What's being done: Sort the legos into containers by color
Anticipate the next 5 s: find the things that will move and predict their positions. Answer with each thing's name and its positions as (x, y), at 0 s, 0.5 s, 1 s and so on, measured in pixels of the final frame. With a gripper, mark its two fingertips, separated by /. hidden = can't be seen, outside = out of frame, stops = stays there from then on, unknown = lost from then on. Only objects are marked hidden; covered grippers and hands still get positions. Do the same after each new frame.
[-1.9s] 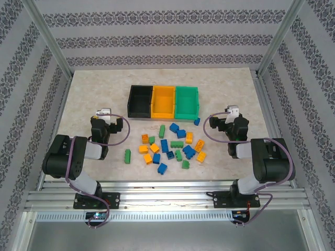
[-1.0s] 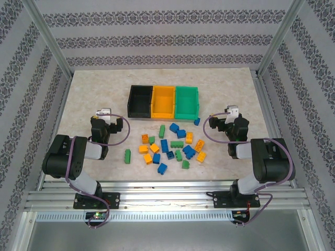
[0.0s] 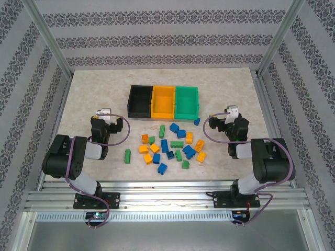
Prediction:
robot's left gripper: (100, 116)/(118, 116) (100, 116)/(118, 116) (93, 114)/(112, 113) (91, 114)/(110, 109) (110, 120)/(126, 118) (139, 126)/(154, 127) (155, 129)/(167, 132) (158, 132)/(163, 134) (155, 124)/(157, 124) (133, 105)/(135, 105) (133, 104)/(143, 105)
robot's right gripper: (213, 114)/(230, 113) (214, 114)/(231, 113) (216, 111)/(235, 110) (210, 107)/(225, 109) (196, 117)/(210, 120) (187, 124)/(201, 124) (188, 122)/(203, 122) stops

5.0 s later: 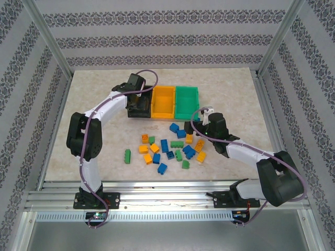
blue square brick: (181, 134) hidden hidden hidden hidden hidden hidden hidden (161, 104) (166, 101) (167, 100)
robot's left gripper: (133, 104)/(143, 105) (124, 106)/(134, 106) (124, 111)/(133, 111) (126, 111)/(135, 111) (128, 112)/(136, 112) (128, 112)/(137, 112) (132, 113)/(140, 113) (133, 113)/(141, 113) (134, 114)/(142, 113) stops
robot's right gripper: (187, 123)/(202, 121) (176, 128)/(187, 125) (173, 132)/(183, 128) (178, 134)/(188, 131) (176, 133)/(184, 130) (178, 133)/(184, 131) (181, 109)/(188, 107) (181, 102)/(188, 101) (164, 101)/(174, 99) (171, 112)/(181, 110) (184, 137)/(195, 135)

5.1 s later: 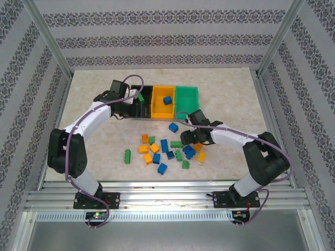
yellow square brick: (145, 139) (145, 139) (145, 139) (145, 139) (145, 139) (145, 139) (145, 139) (145, 139) (145, 139) (145, 138) (149, 130)
robot's left gripper: (136, 114)/(144, 113) (137, 114)/(144, 114) (137, 114)/(144, 114) (137, 115)/(144, 114) (136, 114)/(143, 114) (136, 115)/(143, 115) (136, 116)/(144, 116) (140, 121)/(147, 120) (140, 135)/(148, 135) (140, 140)/(149, 139) (145, 135)/(149, 135)
robot's right gripper: (184, 139)/(194, 137) (185, 138)/(191, 137) (183, 133)/(187, 132) (181, 102)/(188, 102) (179, 110)/(187, 109) (175, 126)/(182, 124) (175, 126)/(182, 124) (177, 123)/(185, 120) stops

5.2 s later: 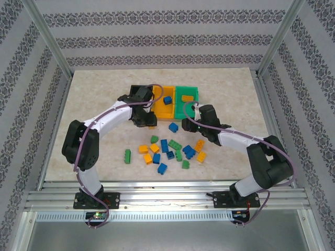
blue square brick: (167, 100) hidden hidden (167, 100) (165, 99) (163, 97) stops
long yellow brick: (187, 98) (187, 98) hidden (187, 98) (186, 97) (183, 96) stops
yellow square brick: (152, 124) hidden (189, 105) (189, 104) (187, 103) (184, 102) stops
small blue brick: hidden (197, 121) (197, 121) hidden hidden (193, 119) (193, 119) (189, 128) hidden hidden hidden
yellow bin: (163, 102) (163, 102) (163, 102) (163, 102) (161, 101) (158, 100) stops
green bin: (186, 103) (186, 103) (186, 103) (186, 103) (184, 102) (181, 101) stops
robot's left gripper: (149, 125)/(154, 125) (174, 103)/(179, 103) (180, 99)/(190, 99) (167, 108)/(177, 108) (163, 113)/(172, 113) (163, 113)/(172, 112) (156, 114)/(164, 113) (154, 114)/(162, 112) (155, 114)/(162, 113) (147, 113)/(154, 111) (139, 113)/(146, 110)
robot's right gripper: (183, 122)/(191, 121) (198, 116)/(205, 117) (197, 115)/(204, 117) (194, 119)/(201, 121) (192, 116)/(198, 119) (186, 112)/(192, 113) (190, 108)/(196, 110) (183, 120)/(189, 121) (183, 131)/(191, 131) (185, 130)/(189, 129) (162, 98)/(166, 97)

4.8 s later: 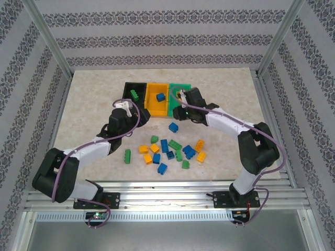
robot's left gripper: (140, 114)/(148, 111) (137, 116)/(145, 113) (140, 116)/(148, 113) (152, 114)/(159, 112) (160, 117)/(169, 116) (166, 122)/(174, 122) (170, 124)/(179, 126) (171, 127)/(176, 128) (164, 125)/(170, 126) (153, 98)/(161, 98) (153, 106)/(162, 106)
robot's right gripper: (175, 113)/(180, 113) (154, 94)/(162, 93) (157, 97)/(165, 96) (173, 115)/(181, 113) (187, 126)/(194, 125) (188, 124)/(196, 123) stops

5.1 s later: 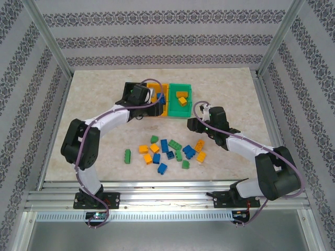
small green brick: (154, 139) (154, 139) hidden hidden hidden hidden (136, 101) (137, 102) stops
robot's left gripper: (151, 110)/(161, 110) (149, 132)/(158, 132) (151, 139)/(160, 141) (150, 139)/(156, 141) (147, 135)/(152, 136) (134, 107)/(139, 107) (128, 93)/(135, 93) (128, 103)/(138, 103) (124, 132)/(133, 131) (125, 152)/(133, 150) (129, 150)/(133, 150)
robot's right gripper: (188, 121)/(196, 121) (187, 122)/(195, 122) (187, 123)/(195, 123) (188, 122)/(195, 123) (188, 122)/(195, 123) (187, 122)/(195, 123) (187, 122)/(195, 122) (187, 122)/(194, 122) (185, 123)/(192, 123) stops

